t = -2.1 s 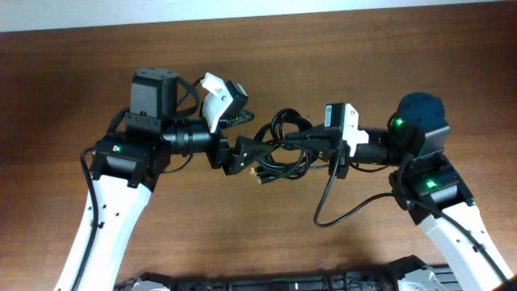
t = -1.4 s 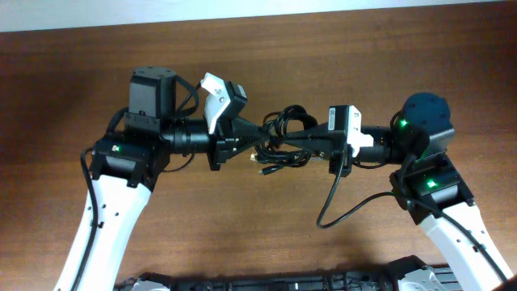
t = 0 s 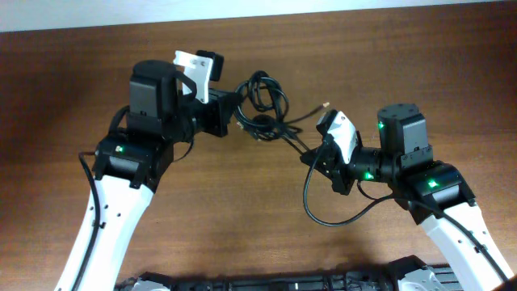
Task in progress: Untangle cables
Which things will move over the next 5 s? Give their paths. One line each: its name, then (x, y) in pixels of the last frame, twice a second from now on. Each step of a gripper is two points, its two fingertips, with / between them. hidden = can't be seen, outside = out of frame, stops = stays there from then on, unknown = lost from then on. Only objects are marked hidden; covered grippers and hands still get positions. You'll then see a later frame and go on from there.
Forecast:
tangled black cable bundle: (267, 111) (270, 110) (274, 110) (278, 110) (285, 110) (292, 111) (299, 113) (294, 113) (279, 103) (281, 108) (285, 108)
robot's left gripper: (240, 96)/(240, 96) (221, 86)/(221, 86) (232, 90)/(232, 90) (258, 100)/(258, 100) (267, 110)/(267, 110) (284, 120)/(284, 120) (291, 125)/(291, 125) (292, 130)/(292, 130) (263, 107)/(263, 107) (268, 115)/(268, 115) (269, 120)/(269, 120)
robot's right gripper: (303, 159)/(303, 158) (307, 156)/(324, 142) (300, 142)/(331, 123) (300, 125)/(333, 105) (305, 113)/(340, 94) (303, 100)/(339, 80) (306, 82)/(345, 61) (324, 64)/(369, 50) (307, 107)/(344, 85) (292, 114)/(323, 76) (295, 100)/(329, 61)

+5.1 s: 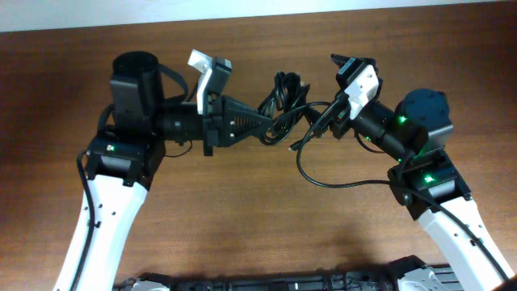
tangled black cable bundle: (286, 108) (284, 112) (292, 116) (290, 111) (276, 107) (262, 100) (253, 90) (257, 90) (237, 80) (245, 87) (261, 98)
robot's left gripper: (272, 123)/(272, 123) (276, 115)/(276, 115) (284, 127)/(284, 127) (291, 130)/(291, 130) (267, 117)/(267, 117) (255, 107)/(255, 107) (246, 99)/(246, 99) (251, 94)/(251, 94) (219, 88)/(219, 88) (219, 101)/(219, 101) (252, 118)/(252, 118)
robot's right gripper: (295, 98)/(330, 59) (293, 110)/(324, 72) (291, 103)/(323, 62) (293, 98)/(327, 56) (289, 105)/(319, 62) (299, 110)/(333, 87) (285, 132)/(307, 110) (289, 127)/(314, 115) (290, 127)/(317, 114) (285, 113)/(303, 94) (290, 102)/(309, 99)

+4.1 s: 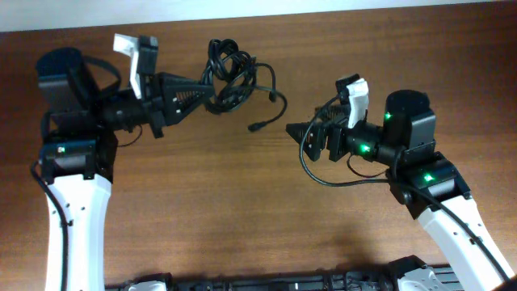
tangled black cable bundle: (233, 78) (248, 89) (264, 100) (278, 109) (284, 106) (286, 104) (285, 102) (282, 99) (282, 93) (287, 90) (311, 102)
robot's left gripper: (214, 90)/(214, 90) (223, 105)/(223, 105) (256, 119)/(256, 119) (257, 115)/(257, 115) (259, 103)/(259, 103) (260, 107)/(260, 107) (260, 110)/(260, 110) (258, 98)/(258, 98) (243, 81)/(243, 81) (277, 89)/(277, 89) (303, 107)/(303, 107)
robot's right gripper: (288, 128)/(313, 110) (286, 111)/(303, 94) (290, 105)/(309, 105) (289, 114)/(310, 120) (290, 140)/(315, 147) (298, 151)/(326, 154) (314, 153)/(345, 143) (315, 139)/(347, 123) (325, 135)/(362, 126) (316, 127)/(351, 116) (309, 115)/(343, 106)

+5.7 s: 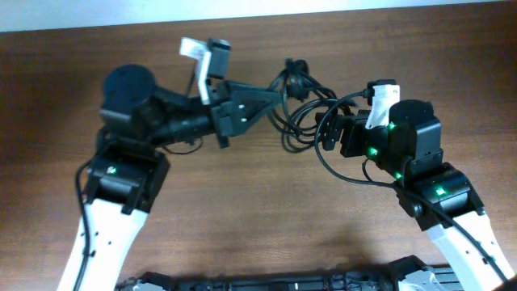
tangled black cable bundle: (303, 107) (267, 103) (275, 119) (282, 134) (283, 144) (279, 126) (305, 143) (316, 144) (321, 146) (327, 150) (336, 141)
robot's left gripper: (280, 97)/(280, 97) (228, 89)/(228, 89) (231, 100)/(231, 100) (239, 145)/(239, 145) (239, 152)/(239, 152) (245, 107)/(245, 107) (272, 123)/(272, 123) (287, 133)/(287, 133) (289, 129)/(289, 129) (298, 137)/(298, 137) (296, 96)/(297, 120)
robot's right gripper: (320, 117)/(358, 114) (323, 124)/(362, 123) (328, 131)/(368, 128) (344, 149)/(387, 141) (322, 167)/(358, 140) (313, 177)/(340, 135) (317, 143)/(354, 98) (322, 132)/(363, 88) (320, 133)/(360, 88) (319, 117)/(351, 80) (335, 101)/(337, 100)

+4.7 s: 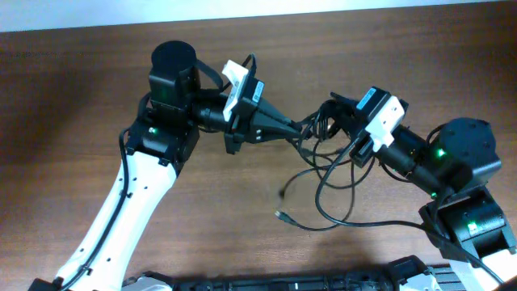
tangled black cable bundle: (329, 152) (340, 133) (340, 128) (332, 134) (323, 141) (311, 141) (301, 137) stops
robot's left gripper: (301, 134)/(301, 134) (287, 76)/(295, 115) (317, 99)/(324, 137) (324, 97)/(335, 135) (324, 96)/(337, 129) (330, 109)/(330, 109) (310, 99)/(310, 99) (315, 118)/(315, 119) (313, 121)/(313, 121) (314, 110)/(314, 110) (308, 110)/(309, 111)
robot's right gripper: (327, 102)/(328, 101) (355, 92)/(356, 92) (362, 85)/(362, 85) (340, 91)/(340, 91) (330, 97)/(331, 96) (324, 102)/(328, 100) (316, 112)/(344, 94) (319, 114)/(341, 95) (322, 111)/(322, 111) (349, 109)/(349, 109) (332, 116)/(361, 103)

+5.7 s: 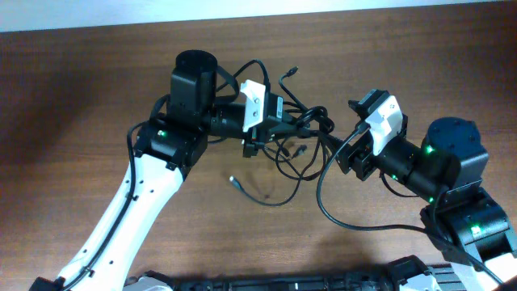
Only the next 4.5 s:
tangled black cable bundle: (298, 138) (297, 139) (296, 137) (296, 141) (290, 126) (296, 141) (298, 140) (300, 138) (297, 141) (301, 138)
robot's left gripper: (309, 130)/(309, 130) (309, 129)/(309, 129) (309, 134)/(309, 134) (304, 116)/(304, 116) (301, 110)/(301, 110) (309, 126)/(309, 126) (312, 120)/(312, 120) (310, 112)/(310, 112) (310, 123)/(310, 123) (310, 123)/(310, 123)
robot's right gripper: (320, 132)/(347, 106) (326, 122)/(326, 121) (328, 114)/(328, 114) (322, 117)/(345, 104) (320, 129)/(345, 107) (324, 118)/(331, 112) (332, 114)/(333, 114) (357, 107)/(360, 107) (319, 127)/(341, 106) (324, 117)/(325, 117)

